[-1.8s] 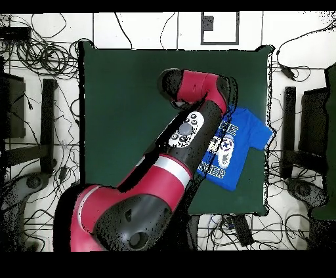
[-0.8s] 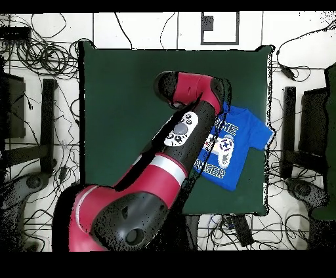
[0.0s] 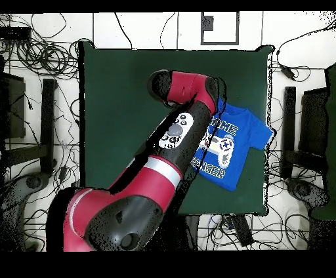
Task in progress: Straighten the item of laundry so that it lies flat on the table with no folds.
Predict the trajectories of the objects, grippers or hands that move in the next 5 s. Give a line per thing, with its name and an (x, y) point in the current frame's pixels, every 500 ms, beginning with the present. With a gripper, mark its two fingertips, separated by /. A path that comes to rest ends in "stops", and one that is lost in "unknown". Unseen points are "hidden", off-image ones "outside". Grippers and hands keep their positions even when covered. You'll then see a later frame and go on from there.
blue printed T-shirt: (221, 137) (221, 137) (221, 137) (221, 137) (221, 137) (221, 137) (221, 137) (221, 137) (221, 137) (217, 134) (215, 132)
gripper: (199, 95)/(204, 102) (195, 96)/(201, 104) (191, 98)/(197, 105) (191, 99)/(197, 107) (190, 97)/(196, 105) (190, 96)/(195, 103) (190, 96)/(195, 103) (189, 96)/(195, 103) (188, 96)/(191, 105) (181, 96)/(181, 106) (178, 97)/(179, 106)

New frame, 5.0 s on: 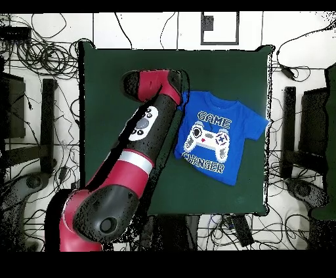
blue printed T-shirt: (215, 132) (214, 132) (213, 131) (211, 130) (207, 128) (207, 127) (206, 127) (203, 125) (199, 123) (197, 122) (197, 122)
gripper: (178, 97)/(179, 106) (178, 96)/(178, 106) (176, 96)/(176, 106) (172, 96)/(172, 106) (169, 96)/(168, 106) (167, 96)/(165, 106) (166, 96)/(165, 106) (162, 96)/(161, 105) (157, 95)/(156, 105) (154, 95)/(153, 105) (152, 97)/(151, 107)

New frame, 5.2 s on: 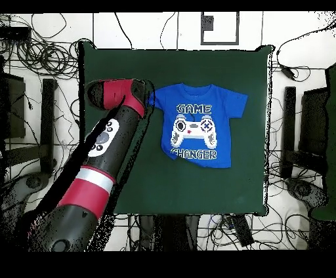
gripper: (151, 97)/(150, 107) (160, 94)/(158, 104) (173, 91)/(170, 102) (186, 100)/(183, 110) (185, 108)/(182, 118) (185, 114)/(182, 124) (195, 119)/(192, 130) (214, 122)/(210, 132) (224, 125)/(220, 136) (217, 126)/(215, 137) (215, 126)/(213, 137)

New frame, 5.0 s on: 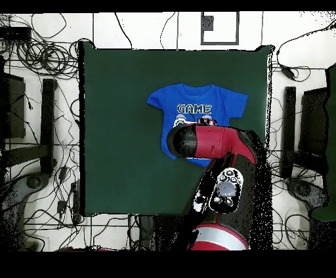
gripper: (215, 126)/(213, 137) (217, 126)/(215, 137) (216, 125)/(214, 135) (208, 121)/(207, 131) (198, 118)/(198, 128) (193, 121)/(194, 131) (200, 126)/(200, 136) (212, 135)/(212, 145) (212, 146)/(212, 155) (205, 148)/(206, 158) (201, 152)/(201, 161)

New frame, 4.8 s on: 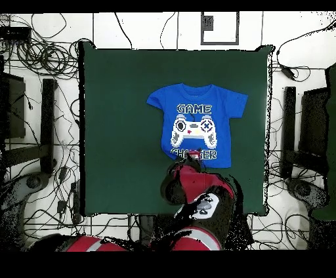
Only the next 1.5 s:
gripper: (202, 150)/(203, 160) (199, 152)/(199, 162) (190, 149)/(191, 158) (185, 146)/(186, 155)

